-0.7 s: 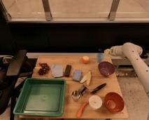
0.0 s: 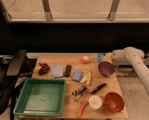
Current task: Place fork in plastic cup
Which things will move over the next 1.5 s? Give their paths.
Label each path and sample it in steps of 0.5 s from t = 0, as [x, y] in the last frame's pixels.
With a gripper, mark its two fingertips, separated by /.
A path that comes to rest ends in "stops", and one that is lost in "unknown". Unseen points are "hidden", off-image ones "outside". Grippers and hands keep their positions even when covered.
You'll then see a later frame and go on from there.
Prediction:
robot's right gripper: [107, 56]/[108, 56] [106, 58]/[107, 58] [104, 58]/[106, 58] [100, 57]/[108, 58]

